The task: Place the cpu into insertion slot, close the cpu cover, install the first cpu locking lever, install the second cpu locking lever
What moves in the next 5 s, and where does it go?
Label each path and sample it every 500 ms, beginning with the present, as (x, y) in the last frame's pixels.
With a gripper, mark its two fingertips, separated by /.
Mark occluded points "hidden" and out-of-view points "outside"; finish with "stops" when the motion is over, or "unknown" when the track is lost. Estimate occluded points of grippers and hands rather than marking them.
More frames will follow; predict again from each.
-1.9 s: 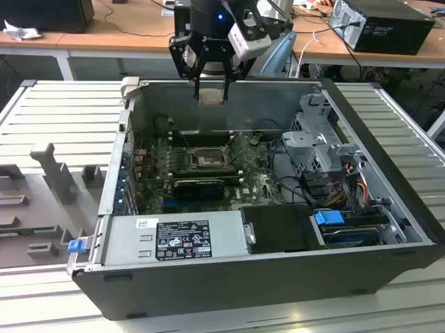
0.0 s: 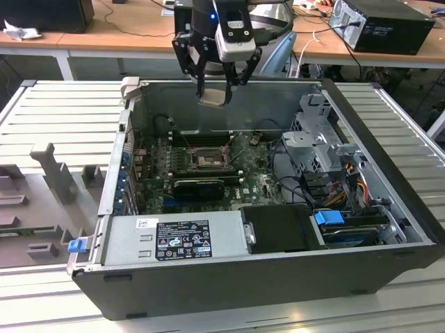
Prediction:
gripper: (226, 109)/(203, 105) (227, 110)/(204, 104) (227, 111)/(205, 104) (228, 112)/(207, 103) (228, 113)/(208, 103) (228, 114)/(209, 103) (228, 115)/(211, 103) (227, 116)/(212, 103) (227, 117)/(213, 104) stops

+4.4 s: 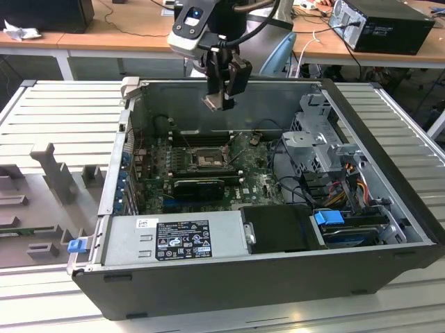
silver square CPU chip: (218, 101) (218, 101) (219, 102) (220, 102) (220, 102) (220, 104) (218, 108) (218, 114) (217, 118) (217, 121) (217, 124)
gripper: (227, 117)/(215, 104) (226, 118)/(216, 104) (226, 119)/(217, 104) (225, 119)/(218, 105) (224, 120)/(219, 105) (222, 122)/(219, 107) (220, 125)/(218, 110) (220, 132)/(218, 116) (220, 136)/(217, 121) (220, 139)/(217, 123) (220, 140)/(217, 125)

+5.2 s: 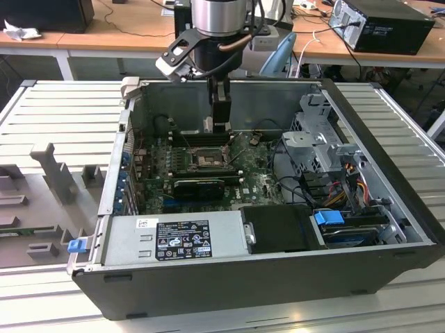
silver square CPU chip: (217, 125) (217, 129) (216, 134) (216, 139) (215, 142) stops
gripper: (220, 142)/(217, 127) (219, 147)/(217, 132) (219, 151)/(216, 136) (219, 157)/(215, 142) (218, 161)/(215, 147) stops

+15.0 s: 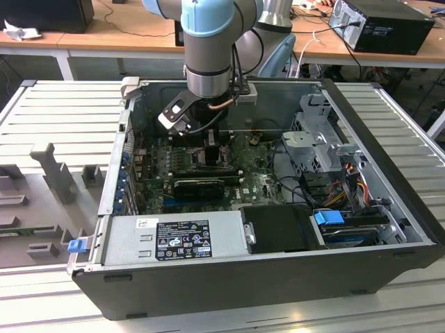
gripper: (212, 176)/(209, 159) (212, 173)/(210, 157) (211, 165)/(211, 164) (211, 163)/(211, 163) (211, 163)/(211, 163) (214, 161)/(214, 161) (215, 148)/(215, 148) (217, 143)/(217, 143) (227, 143)/(227, 143) (237, 143)/(237, 143) (248, 143)/(248, 143)

